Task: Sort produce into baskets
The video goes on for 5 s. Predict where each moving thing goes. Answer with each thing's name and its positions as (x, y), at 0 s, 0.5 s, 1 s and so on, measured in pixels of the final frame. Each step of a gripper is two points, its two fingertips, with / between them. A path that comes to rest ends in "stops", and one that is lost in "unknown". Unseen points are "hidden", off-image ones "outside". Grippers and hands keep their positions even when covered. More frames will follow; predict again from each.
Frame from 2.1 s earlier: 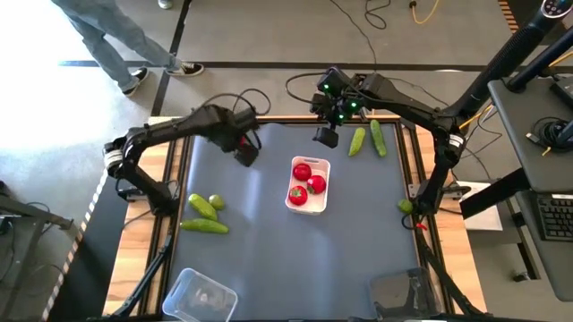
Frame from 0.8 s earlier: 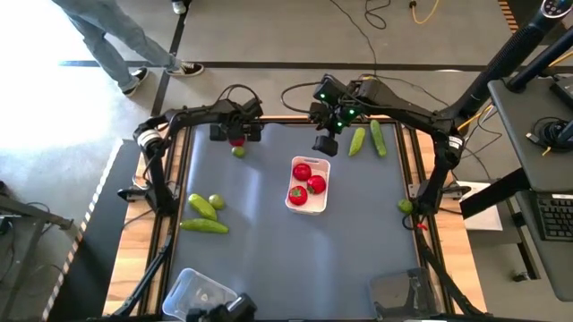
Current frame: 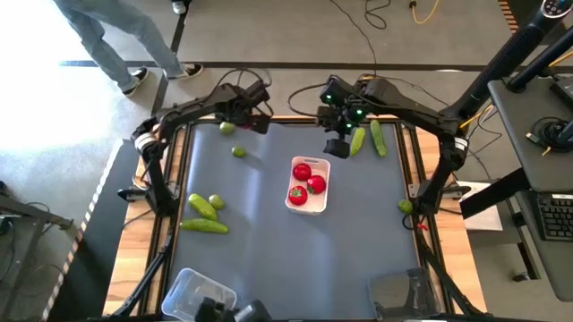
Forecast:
red tomato: hidden (292, 170) (294, 189) (297, 198) (303, 199) (312, 200) stops
clear plastic basket: (200, 299) (200, 299) (200, 299) (200, 299) (200, 299) (200, 299) (200, 299) (200, 299) (203, 285) (212, 269) (212, 265)
robot's left gripper: (240, 122)/(253, 126) (284, 159)/(290, 173) (304, 177)/(308, 192) (312, 185)/(317, 201) (310, 185)/(316, 203) (265, 202)/(263, 221) (217, 259)/(211, 279) (216, 264)/(210, 284) (219, 243)/(216, 262) (227, 230)/(226, 248) (220, 225)/(222, 243)
robot's right gripper: (325, 152)/(325, 133) (336, 152)/(337, 134) (347, 197)/(357, 182) (345, 222)/(358, 207) (342, 222)/(356, 208) (329, 213)/(340, 196) (311, 219)/(318, 197) (327, 229)/(333, 209) (393, 273)/(396, 249) (406, 283)/(401, 259) (395, 262)/(392, 239)

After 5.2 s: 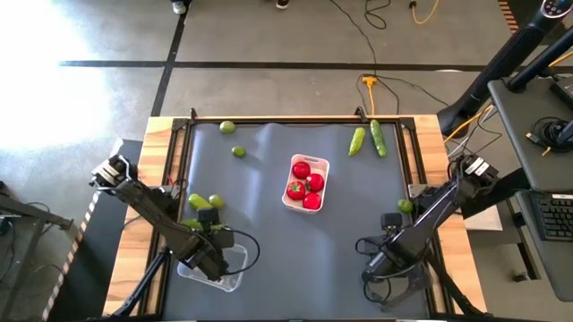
dark translucent basket: (398, 281) (396, 278) (386, 267) stops
short light green cucumber: (202, 207) hidden (202, 207) (202, 207) (202, 207) (210, 207) (217, 208) (225, 208) (221, 226) (216, 243) (214, 252)
robot's left gripper: (220, 226)/(222, 244) (215, 215)/(221, 233) (211, 198)/(218, 213) (203, 192)/(199, 208) (207, 194)/(199, 212) (206, 200)/(198, 216) (208, 199)/(203, 210) (224, 206)/(224, 217) (212, 252)/(211, 265) (208, 248)/(206, 260) (211, 244)/(209, 256)
robot's right gripper: (391, 257)/(390, 234) (376, 262)/(375, 240) (377, 258)/(377, 235) (359, 238)/(368, 216) (356, 237)/(365, 216) (352, 237)/(363, 216) (352, 237)/(363, 217) (351, 233)/(360, 211) (344, 249)/(352, 226) (317, 284)/(325, 260) (304, 269)/(315, 245)

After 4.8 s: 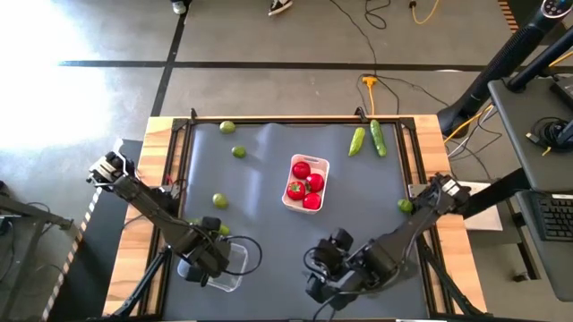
long green cucumber: (204, 226) (204, 226) (204, 226) (204, 226) (204, 226) (204, 226) (204, 226) (207, 227) (216, 233) (219, 253) (219, 268)
robot's left gripper: (212, 247)/(209, 258) (211, 241)/(208, 256) (202, 224)/(198, 240) (184, 214)/(182, 233) (194, 213)/(191, 231) (198, 212)/(195, 229) (196, 217)/(194, 233) (198, 221)/(197, 230) (212, 220)/(211, 227) (209, 258)/(208, 266) (208, 261)/(206, 270)
robot's right gripper: (305, 273)/(317, 251) (306, 266)/(315, 240) (308, 265)/(316, 238) (309, 268)/(319, 242) (309, 267)/(319, 242) (308, 266)/(320, 242) (311, 269)/(323, 247) stops

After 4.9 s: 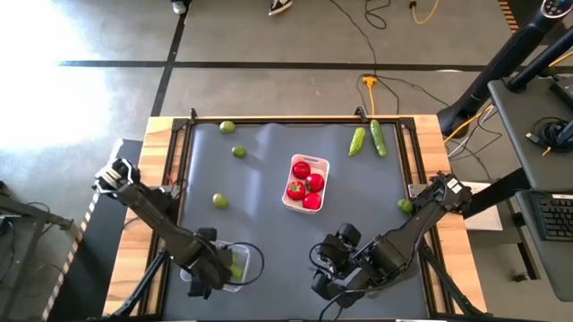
short light green cucumber: (357, 140) (357, 140) (357, 140) hidden (357, 140) (330, 158) (302, 175) (294, 213) (294, 240) (299, 245) (304, 250)
robot's left gripper: (208, 262)/(207, 271) (208, 258)/(207, 270) (204, 249)/(203, 267) (227, 213)/(232, 231) (217, 174)/(222, 190) (215, 164)/(222, 179) (225, 168)/(235, 179) (239, 183)/(246, 194) (259, 205)/(261, 220) (276, 229)/(275, 245) (297, 242)/(292, 261)
robot's right gripper: (311, 268)/(323, 245) (333, 241)/(350, 224) (346, 177)/(366, 165) (351, 145)/(371, 144) (347, 145)/(364, 148) (342, 139)/(350, 139) (304, 170)/(309, 162) (305, 245)/(307, 234) (302, 257)/(304, 244) (306, 261)/(312, 240) (310, 267)/(321, 247)

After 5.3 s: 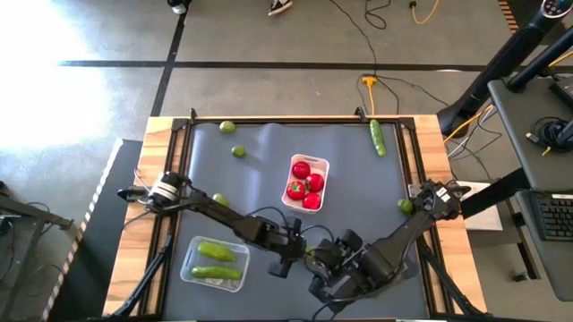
short light green cucumber: (307, 253) (286, 242) (259, 233) (226, 244) (211, 259) stops
long green cucumber: (378, 138) (378, 138) (378, 138) (378, 138) (378, 138) (377, 138) (376, 138) (374, 138) (370, 138) (350, 161) (323, 197)
robot's left gripper: (302, 243)/(297, 259) (287, 236)/(286, 244) (251, 224)/(250, 233) (204, 246)/(203, 255) (200, 251)/(198, 262) (202, 232)/(198, 249) (210, 203)/(211, 219) (218, 187)/(222, 201) (226, 182)/(230, 197) (216, 200)/(218, 213) (222, 213)/(222, 227)
robot's right gripper: (316, 271)/(327, 252) (326, 254)/(337, 234) (319, 238)/(329, 218) (306, 231)/(318, 212) (296, 226)/(311, 209) (315, 180)/(333, 171) (357, 135)/(374, 129) (366, 141)/(381, 137) (366, 142)/(375, 139) (349, 136)/(358, 132) (322, 218)/(329, 212)

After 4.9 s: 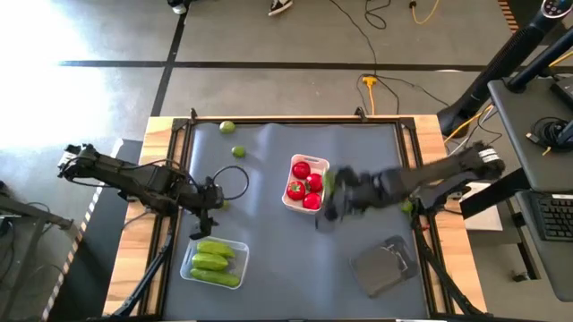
long green cucumber: (329, 184) (300, 238) (283, 253) (286, 273) (291, 285) (290, 289) (292, 286) (271, 286) (245, 274) (226, 257) (224, 253)
robot's left gripper: (219, 210)/(218, 224) (222, 231)/(222, 245) (253, 229)/(253, 243) (279, 241)/(276, 261) (293, 260)/(288, 280) (291, 281)/(285, 301) (292, 283)/(291, 297) (272, 289)/(269, 302) (226, 267)/(223, 279) (217, 247)/(215, 258) (223, 244)/(221, 260)
robot's right gripper: (326, 198)/(334, 193) (306, 254)/(311, 244) (291, 266)/(294, 253) (315, 269)/(322, 248) (320, 261)/(330, 241) (323, 262)/(329, 241) (342, 282)/(347, 260) (354, 307)/(367, 290) (335, 317)/(348, 302) stops

